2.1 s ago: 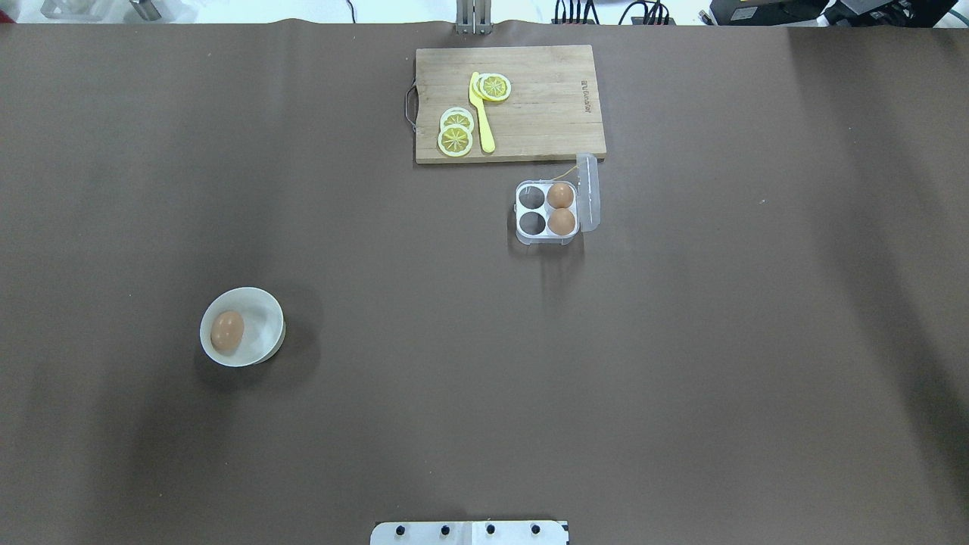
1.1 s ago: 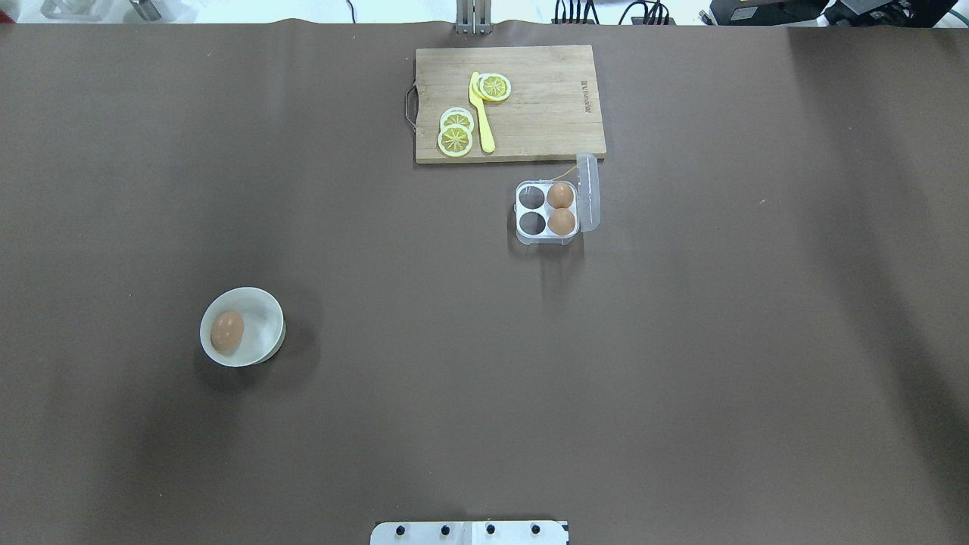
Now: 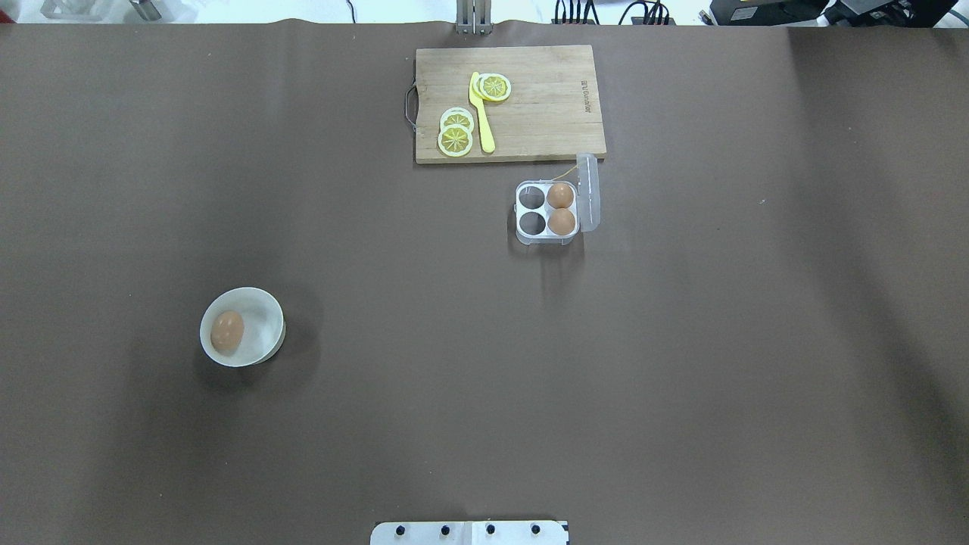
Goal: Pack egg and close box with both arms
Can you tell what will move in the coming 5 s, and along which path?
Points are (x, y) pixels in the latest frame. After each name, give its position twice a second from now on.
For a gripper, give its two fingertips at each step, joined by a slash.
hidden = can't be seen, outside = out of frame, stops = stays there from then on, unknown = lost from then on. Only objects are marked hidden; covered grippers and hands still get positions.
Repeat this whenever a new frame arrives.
brown egg: (227, 332) (227, 332) (227, 332) (227, 332) (227, 332) (227, 332) (227, 332) (233, 338) (239, 343) (267, 314) (310, 264)
robot's left gripper: outside outside (17, 188)/(64, 189) (120, 235)/(168, 235) (206, 281)/(254, 282) (222, 301)/(267, 303) (219, 314)/(263, 316) (221, 323)/(265, 327) (226, 328)/(264, 331) (238, 322)/(263, 325) (281, 262)/(306, 263)
robot's right gripper: outside (929, 203)/outside (821, 198)/(879, 194) (751, 208)/(811, 206) (726, 213)/(786, 211) (709, 222)/(769, 219) (686, 232)/(746, 229) (680, 238)/(740, 235) stops

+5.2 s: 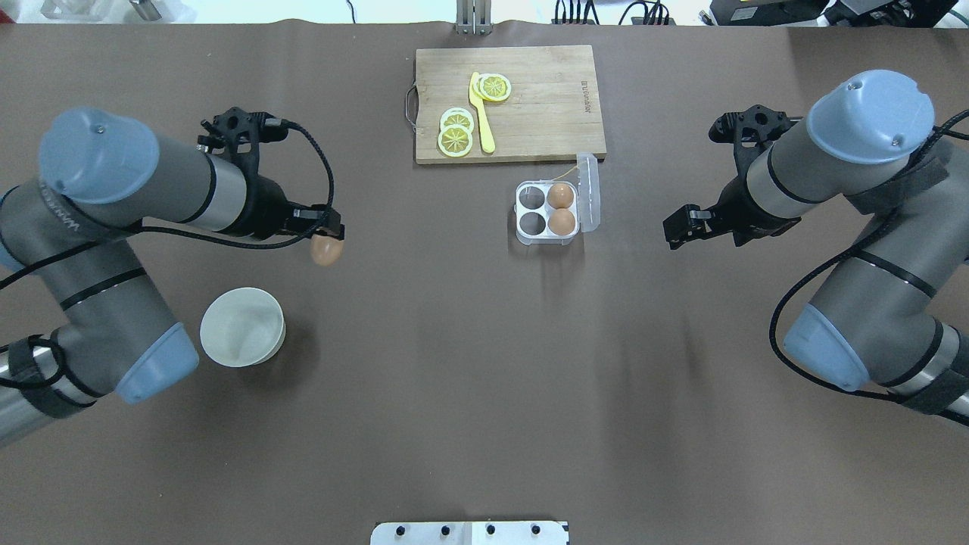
brown egg: (325, 247) (407, 190) (478, 182) (519, 197) (530, 209) (532, 209) (534, 209) (533, 217) stops
robot's left gripper: (316, 231)/(341, 232) (393, 171)/(416, 172) (471, 157)/(493, 159) (506, 185)/(528, 188) (522, 203)/(544, 207) (527, 200)/(550, 204) (526, 197)/(549, 200) (525, 199)/(550, 203) (515, 192)/(563, 200) (483, 166)/(506, 169) (359, 119)/(359, 119)
robot's right gripper: (675, 240)/(734, 237) (672, 226)/(732, 223) (683, 210)/(742, 206) (692, 202)/(750, 198) (693, 201)/(751, 197) (693, 201)/(751, 197) (692, 201)/(750, 197) (692, 201)/(750, 197) (692, 201)/(750, 197) (688, 197)/(722, 195) (674, 202)/(674, 202)

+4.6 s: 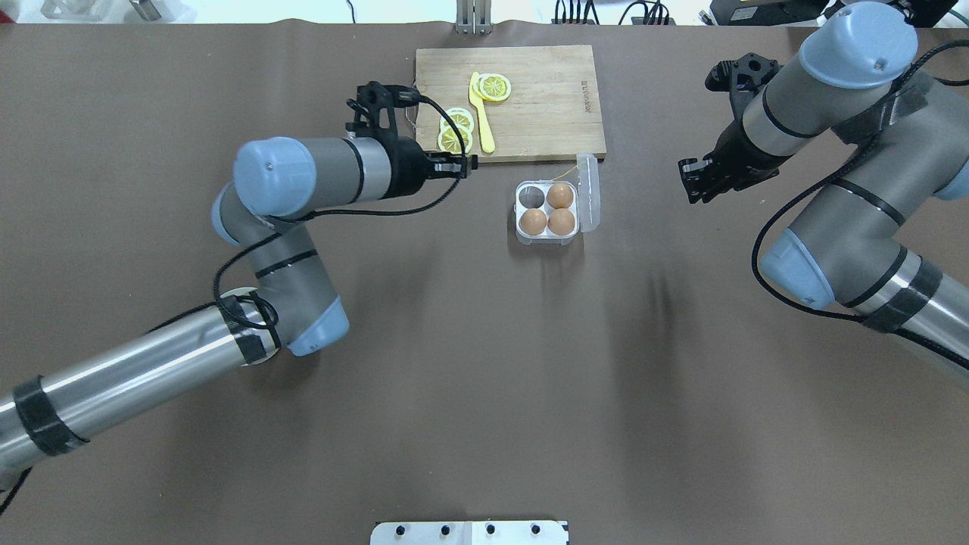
robot's left gripper: (467, 160)/(480, 161) (319, 102)/(319, 102) (244, 76)/(244, 76) (227, 81)/(227, 81) (216, 83)/(216, 83) (116, 60)/(120, 58) outside outside outside outside outside
robot's right gripper: (688, 196)/(711, 195) (657, 208)/(657, 208) (571, 216)/(571, 216) (543, 184)/(543, 184) (608, 153)/(608, 153) (733, 131)/(733, 131) (834, 117)/(872, 113) (951, 132)/outside outside outside outside

